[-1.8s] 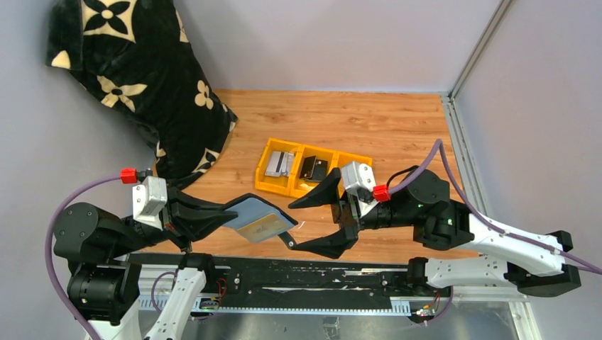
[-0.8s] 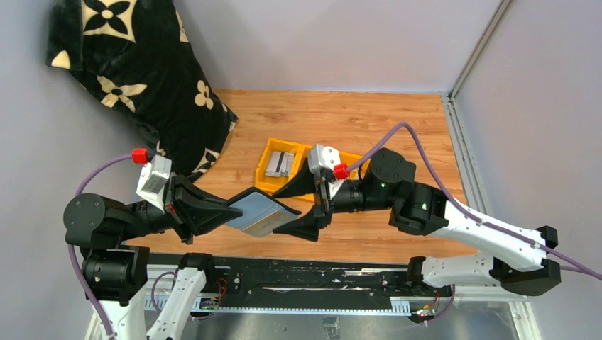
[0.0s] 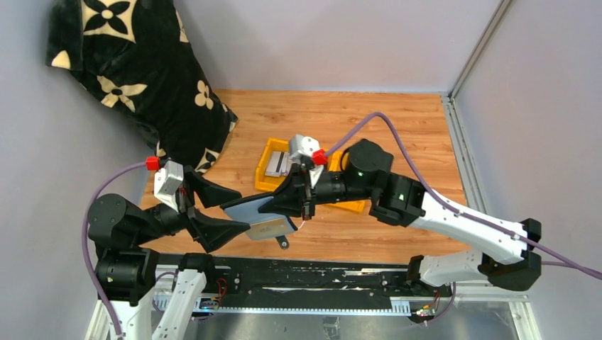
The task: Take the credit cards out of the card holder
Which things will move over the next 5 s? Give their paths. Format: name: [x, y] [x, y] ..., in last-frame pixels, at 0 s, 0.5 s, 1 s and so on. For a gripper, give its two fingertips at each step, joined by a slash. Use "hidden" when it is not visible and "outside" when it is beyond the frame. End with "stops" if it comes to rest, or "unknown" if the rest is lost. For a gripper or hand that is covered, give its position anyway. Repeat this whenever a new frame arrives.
black card holder with blue lining: [260, 216] [254, 204] [250, 195] [252, 199] [252, 196] [251, 192] [253, 180] [250, 179] [252, 182] [253, 186] [252, 188]
gold credit card: [268, 229] [257, 215] [247, 205] [250, 212] [246, 209] [242, 205] [241, 191] [239, 190] [241, 191] stops
robot's left gripper: [241, 194]/[249, 223] [246, 195]/[248, 208] [245, 199]/[245, 199] [244, 200]/[250, 220] [243, 204]/[249, 228] [248, 209]/[249, 213] [247, 199]/[247, 200] [244, 196]/[245, 197] [248, 199]/[248, 200] stops
robot's right gripper: [257, 208]/[257, 208] [260, 180]/[260, 180] [251, 187]/[254, 177] [252, 193]/[252, 193] [258, 189]/[258, 189] [259, 189]/[259, 189] [271, 165]/[278, 155] [283, 170]/[287, 159] [256, 204]/[256, 194] [259, 203]/[259, 191] [252, 197]/[252, 193]

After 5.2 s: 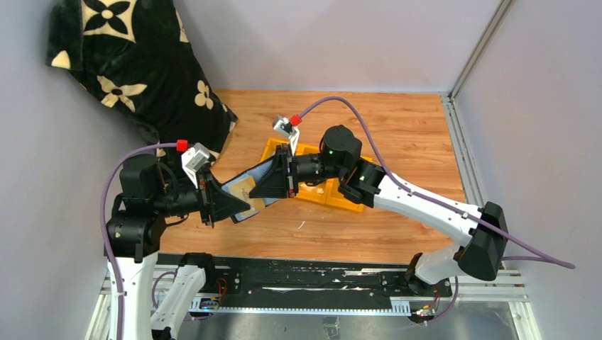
black card holder with blue lining: [252, 189] [253, 192] [254, 194] [255, 195] [253, 191] [254, 189] [253, 185] [252, 187] [252, 189] [255, 193] [265, 204]
gold credit card: [245, 195] [245, 198] [247, 202] [252, 202] [258, 196] [280, 187] [333, 162] [349, 176] [348, 179] stops
robot's left gripper: [250, 204]/[250, 206] [252, 214]/[252, 216] [251, 216]/[251, 218] [251, 216]/[251, 218] [251, 212]/[251, 212] [251, 210]/[251, 210] [250, 205]/[250, 205] [250, 206]/[250, 206] [249, 208]/[249, 208] [250, 209]/[250, 209] [258, 224]/[258, 224]
robot's right gripper: [249, 195]/[249, 194] [249, 200]/[249, 200] [254, 202]/[254, 202] [263, 199]/[263, 199] [258, 201]/[257, 198] [279, 190]/[279, 190] [339, 163]/[339, 163] [348, 173]/[348, 173] [352, 177]/[354, 178] [346, 161]/[364, 162] [289, 194]/[292, 172]

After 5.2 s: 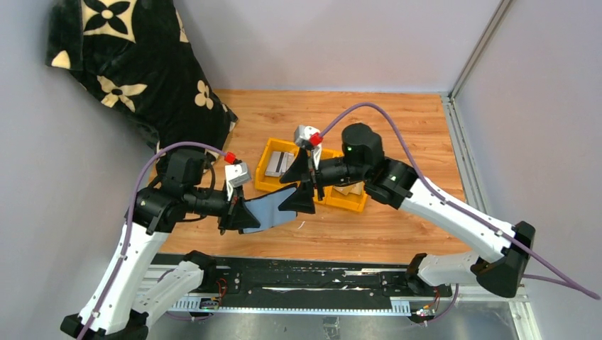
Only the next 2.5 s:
black card holder with blue lining: [269, 209] [276, 213] [282, 219] [286, 223] stops
robot's left gripper: [261, 224]/[261, 224] [258, 210]/[259, 216] [247, 200]/[252, 226] [220, 178]/[235, 204] [204, 178]/[227, 190] [203, 168]/[228, 172]
robot's right gripper: [279, 207]/[279, 183] [278, 197]/[278, 197] [283, 211]/[284, 211] [300, 199]/[321, 191] [396, 171]/[422, 179] [427, 182]/[450, 195]

